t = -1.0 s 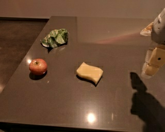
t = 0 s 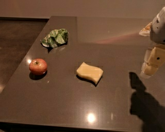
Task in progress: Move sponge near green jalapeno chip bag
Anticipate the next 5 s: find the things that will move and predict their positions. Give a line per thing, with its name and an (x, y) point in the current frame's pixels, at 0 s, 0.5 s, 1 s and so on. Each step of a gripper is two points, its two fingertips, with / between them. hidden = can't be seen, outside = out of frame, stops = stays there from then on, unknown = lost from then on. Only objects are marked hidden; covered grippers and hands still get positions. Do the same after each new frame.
yellow sponge: (90, 73) (90, 73) (90, 73) (90, 73) (90, 73) (88, 70) (87, 67) (86, 61) (84, 49) (84, 42) (82, 41)
robot gripper: (144, 76)/(140, 34) (130, 81)/(127, 39) (109, 86)/(107, 47) (100, 89)/(99, 55) (95, 91)/(94, 60) (94, 83)/(93, 61) (93, 76)/(92, 62) (91, 67)/(91, 58) (88, 53)/(89, 47) (87, 45)/(88, 39) (85, 45)/(86, 39)

